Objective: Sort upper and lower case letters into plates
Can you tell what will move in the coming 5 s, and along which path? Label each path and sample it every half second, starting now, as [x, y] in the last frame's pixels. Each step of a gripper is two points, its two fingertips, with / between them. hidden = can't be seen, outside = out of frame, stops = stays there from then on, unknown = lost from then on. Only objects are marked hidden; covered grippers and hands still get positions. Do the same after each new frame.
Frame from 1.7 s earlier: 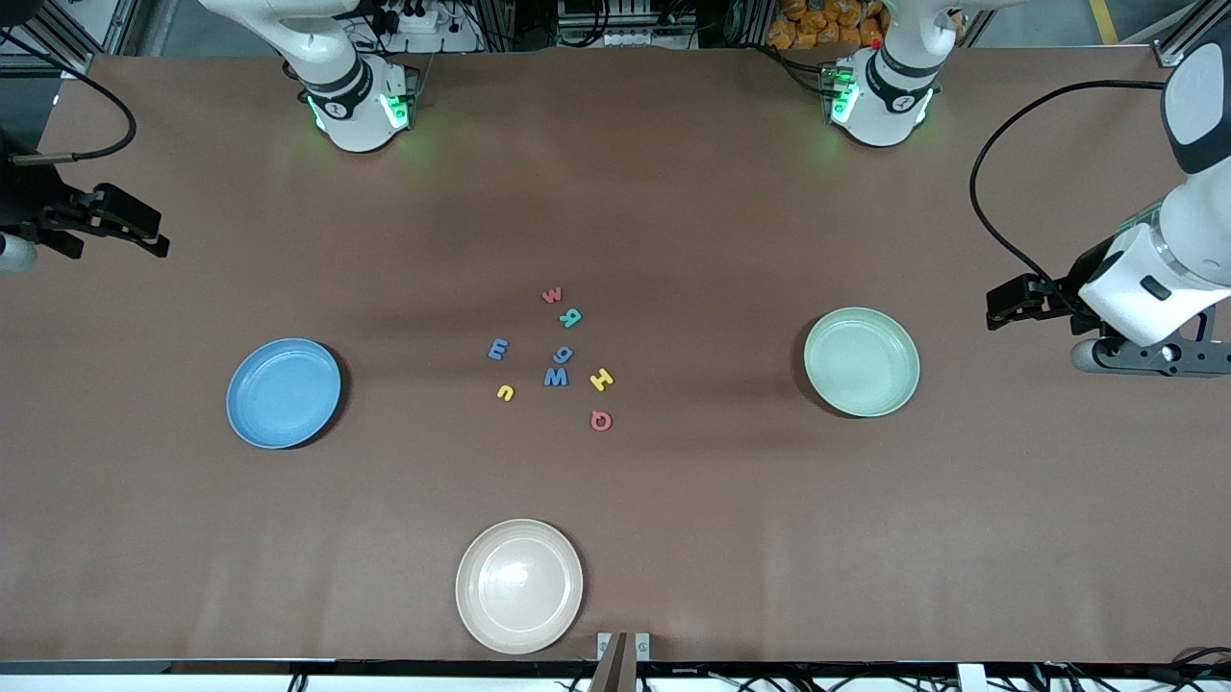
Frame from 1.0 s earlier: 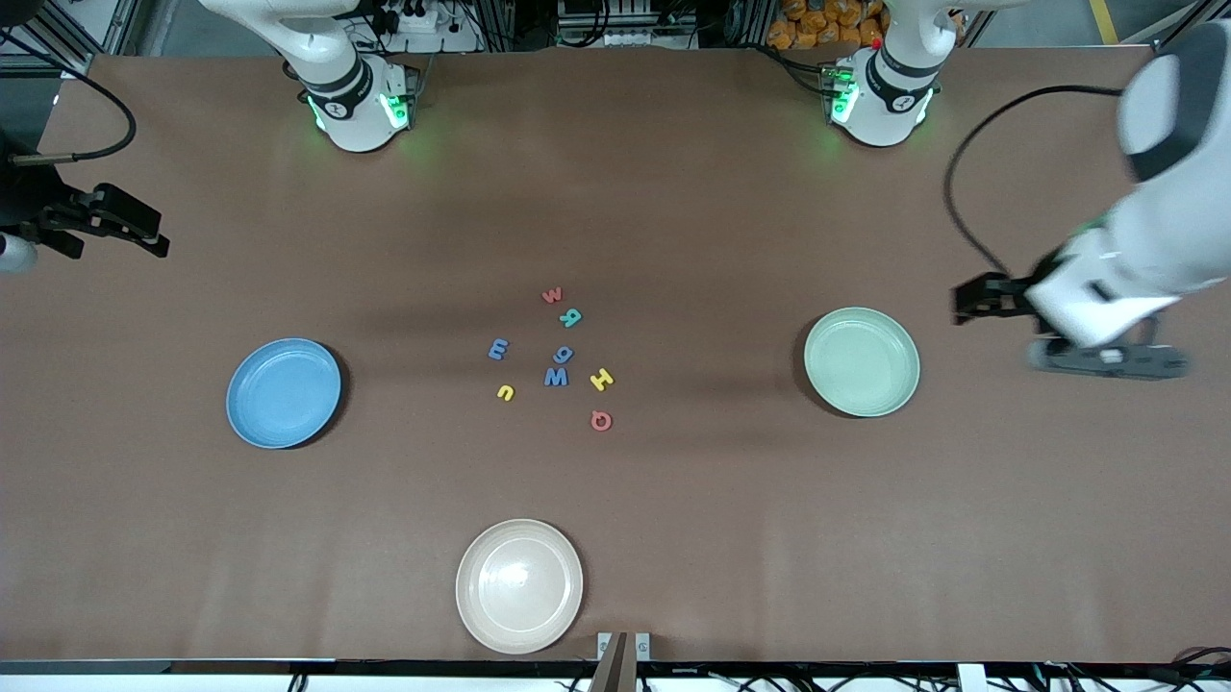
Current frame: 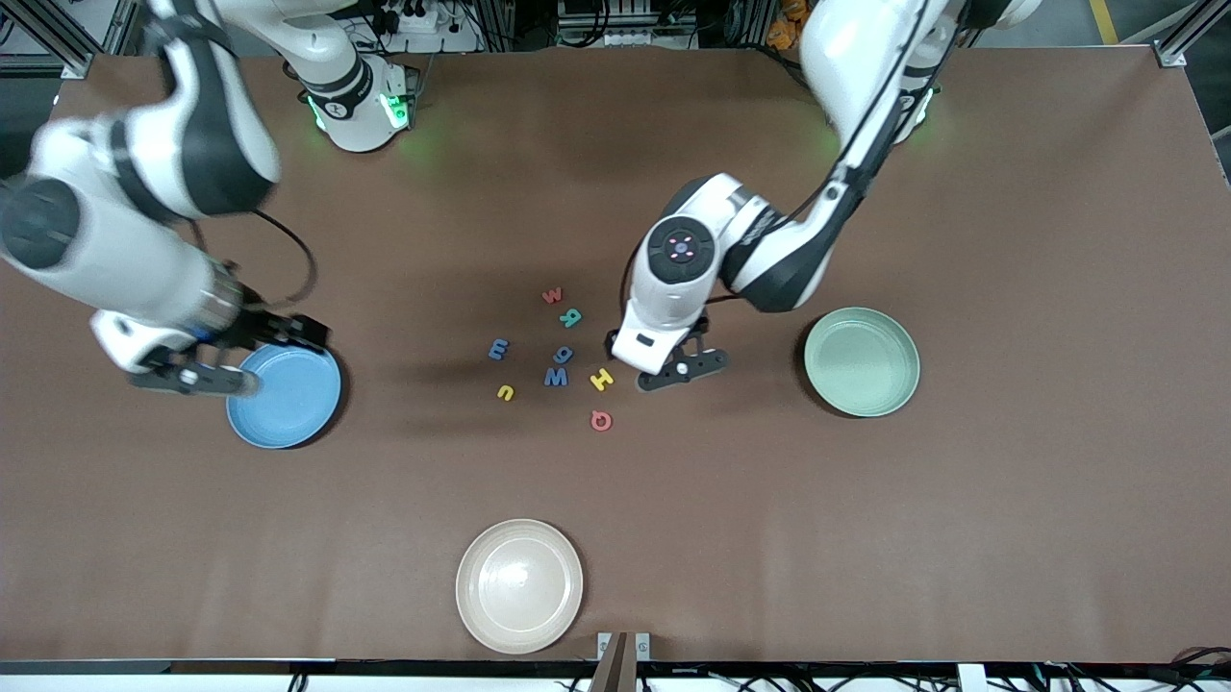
robot's left gripper: [625, 356]/[678, 340] [597, 374]/[633, 339] [589, 380]/[618, 342] [585, 386]/[614, 348] [585, 390]/[610, 356] [588, 386]/[606, 364] [589, 385]/[600, 371] [589, 385]/[600, 371] [604, 379]/[615, 366] [660, 380]/[673, 368] [744, 374]/[760, 363]
robot's right gripper: [258, 344]/[321, 348] [373, 363]/[427, 377] [442, 356]/[491, 375] [448, 353]/[496, 367] [466, 342]/[513, 351] [471, 341]/[517, 349] [469, 340]/[515, 349] [480, 346]/[508, 351] [483, 351]/[496, 354] [428, 361]/[442, 364] [319, 374]/[334, 375]

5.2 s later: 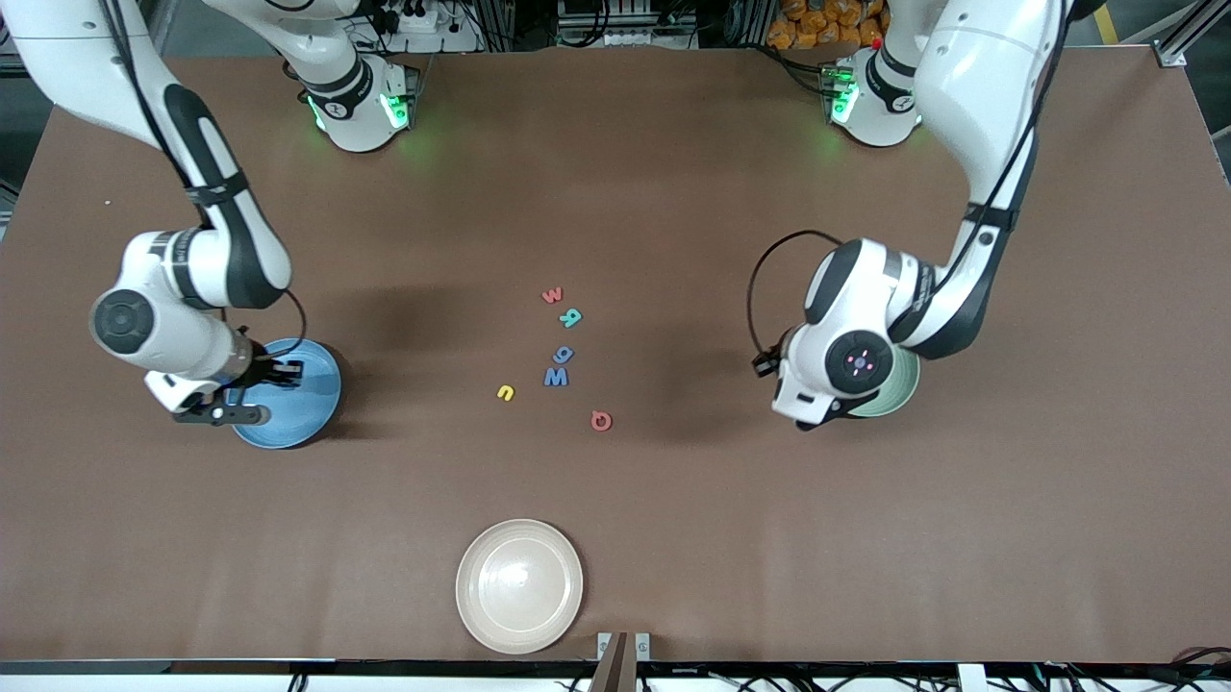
robot's left gripper: [774, 352]/[792, 344] [833, 341]/[851, 335] [836, 344]/[854, 340] [805, 350]/[839, 343] [740, 358]/[784, 344] [682, 387]/[725, 369] [642, 400]/[685, 379] [622, 405]/[665, 386] [605, 409]/[649, 393] [573, 390]/[621, 381] [583, 401]/[631, 400]
robot's right gripper: [279, 381]/[294, 381] [270, 392]/[311, 392] [357, 398]/[406, 407] [447, 384]/[493, 401] [475, 377]/[519, 395] [485, 375]/[528, 393] [491, 381]/[523, 394] [502, 391]/[515, 396] [452, 408]/[465, 413] [325, 403]/[340, 405] [260, 384]/[276, 384]

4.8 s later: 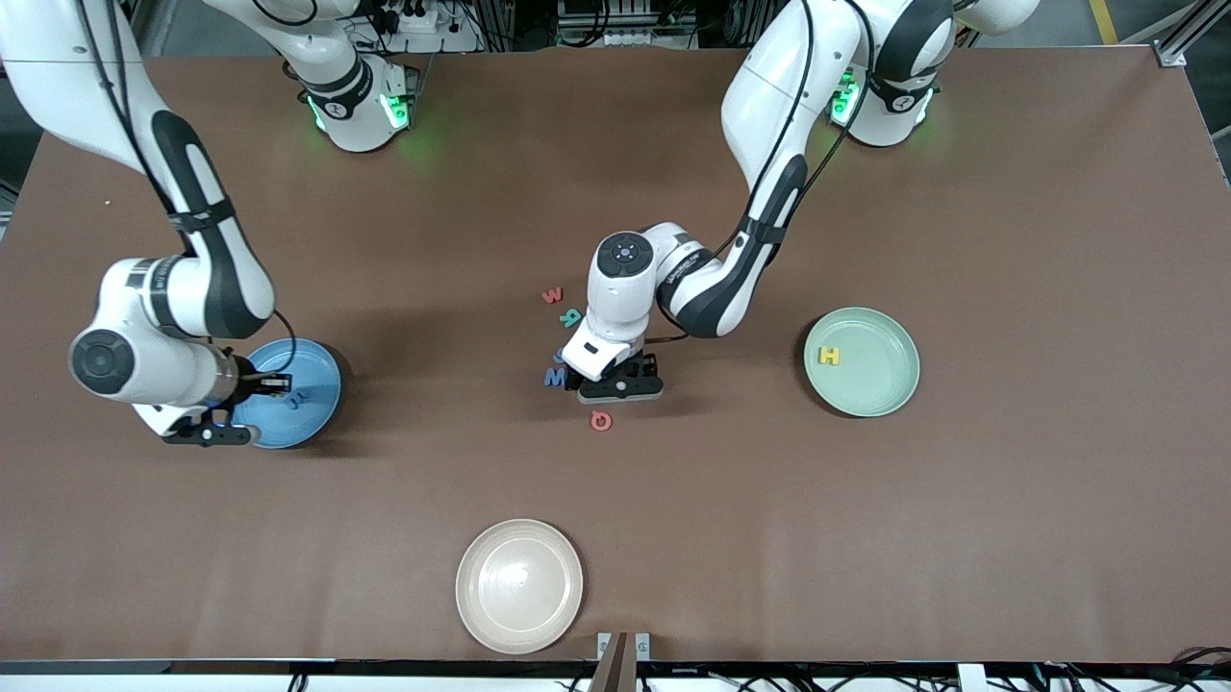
red uppercase Q: [600, 421] [600, 421] [600, 421] [600, 421] [600, 421] [600, 421] [605, 421] [607, 423] [608, 423] [608, 426] [635, 427]
robot's left gripper: [581, 397]/[630, 394] [584, 406]/[633, 407] [587, 412]/[636, 416] [585, 415]/[634, 420] [587, 416]/[633, 421] [589, 417]/[632, 422] [592, 420]/[624, 423] stops
robot's right gripper: [271, 387]/[286, 388] [245, 384]/[281, 383] [242, 387]/[294, 384] [242, 388]/[293, 384] [242, 388]/[293, 384] stops

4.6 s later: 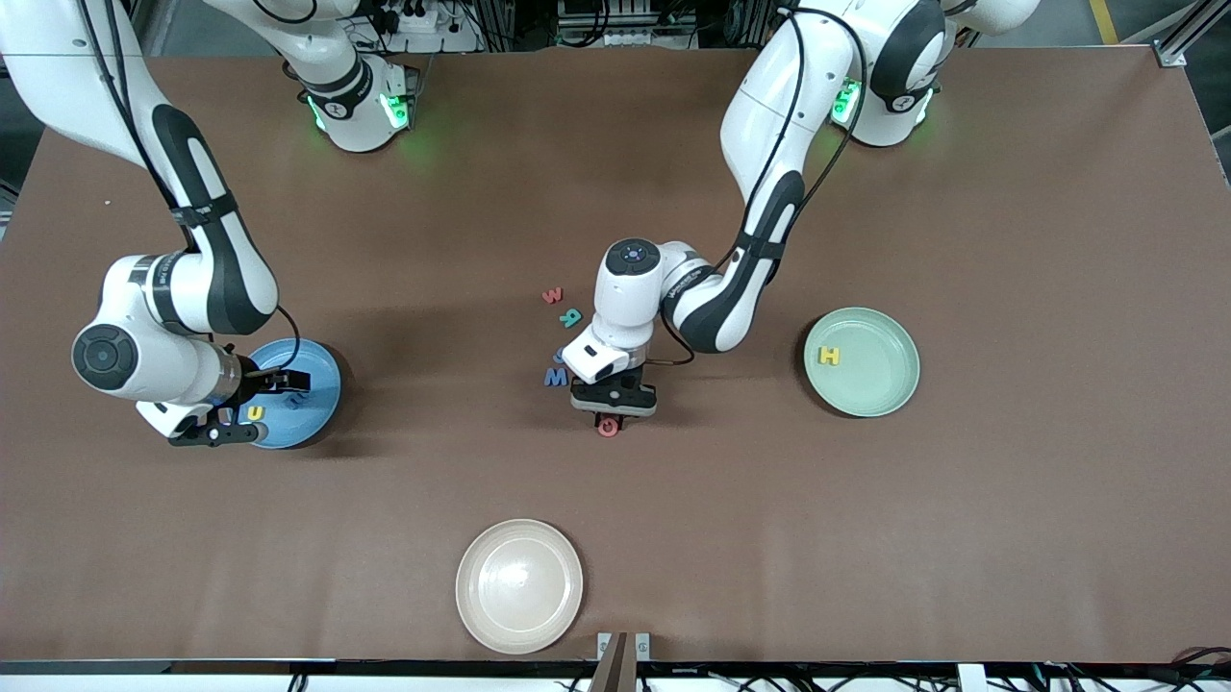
red uppercase Q: [608, 427] [644, 427] [680, 427] [724, 422] hidden [883, 369] stops
robot's left gripper: [596, 423]/[615, 426] [600, 429]/[619, 430] [636, 436]/[656, 439] [712, 416]/[733, 420] [819, 373]/[839, 379] [871, 357]/[892, 364] [852, 349]/[900, 367] [824, 355]/[875, 373] [789, 362]/[843, 379] stops
robot's right gripper: [251, 390]/[303, 387] [251, 390]/[303, 387] [290, 389]/[343, 388] [410, 366]/[462, 369] [509, 315]/[561, 317] [517, 329]/[569, 333] [517, 363]/[569, 360] [523, 352]/[573, 358] [525, 342]/[572, 357] [535, 341]/[577, 363] [543, 341]/[584, 364]

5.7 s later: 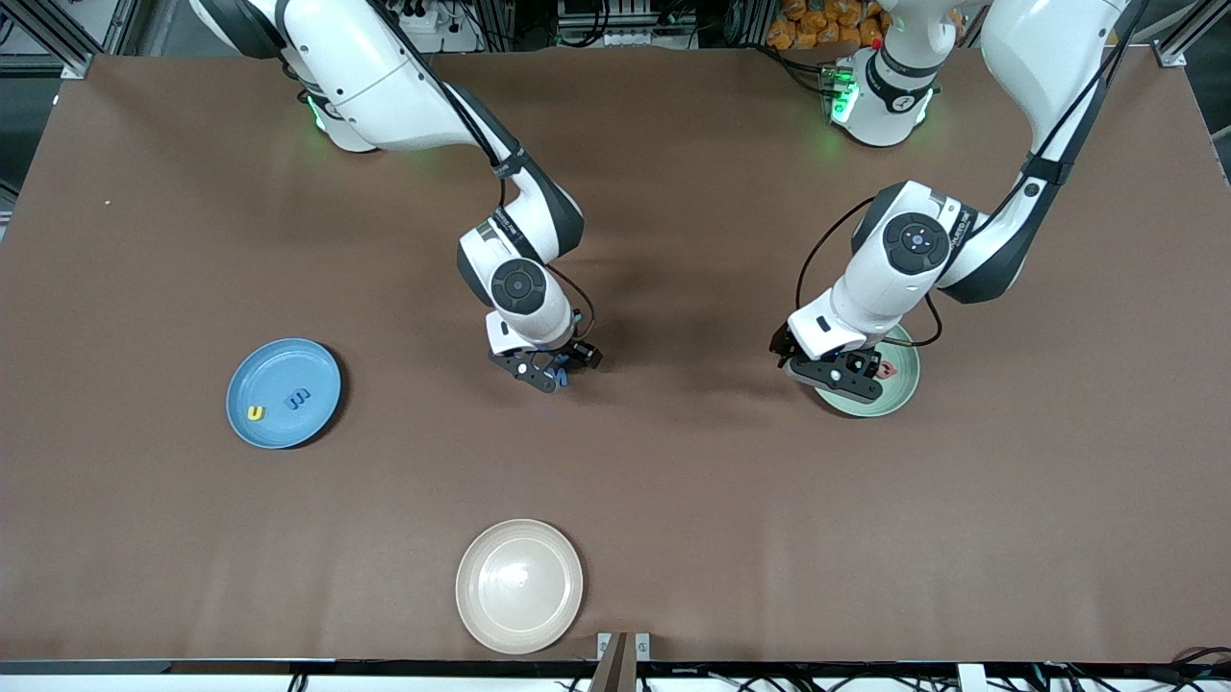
robot's left gripper: [782, 366]/[834, 384] [780, 365]/[833, 383] [779, 365]/[832, 384] [773, 367]/[826, 384] [756, 367]/[809, 382] [724, 364]/[778, 377] [639, 334]/[692, 340] [584, 318]/[634, 320] [550, 306]/[600, 307] [553, 308]/[600, 314] [561, 308]/[602, 326]
robot's right gripper: [548, 338]/[586, 359] [564, 348]/[576, 355] [555, 356]/[567, 363] [481, 365]/[495, 371] [360, 386]/[375, 390] [273, 376]/[288, 378] [236, 375]/[272, 375] [207, 379]/[259, 377] stops

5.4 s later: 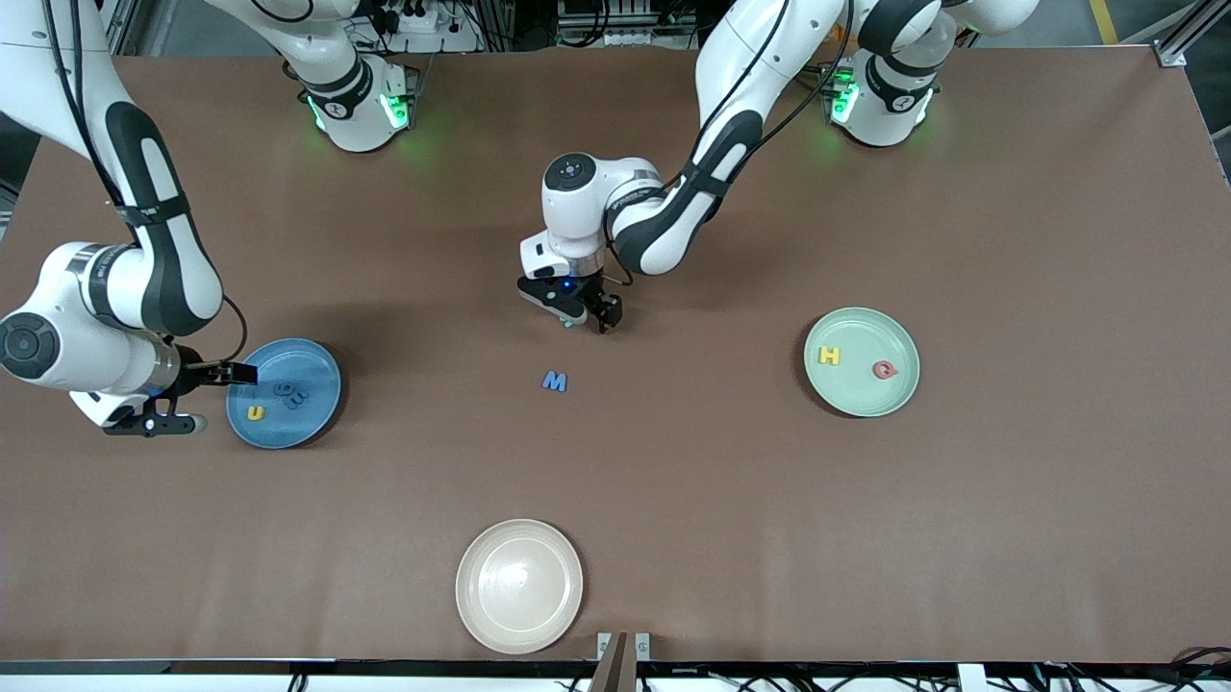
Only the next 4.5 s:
robot's left gripper: [564, 309]/[601, 328] [563, 313]/[594, 329] [557, 316]/[589, 333] [556, 316]/[585, 332] [557, 317]/[578, 328] [559, 318]/[575, 327] [560, 319]/[572, 326] [561, 319]/[573, 325] [570, 320]/[582, 326] [607, 332]/[619, 338]
robot's right gripper: [199, 380]/[252, 379] [199, 380]/[252, 379] [199, 381]/[252, 379] [198, 382]/[251, 381] [197, 383]/[250, 382] [198, 384]/[252, 383] [231, 388]/[283, 384] [278, 382]/[329, 375] [304, 373]/[354, 364] [350, 364]/[401, 364]

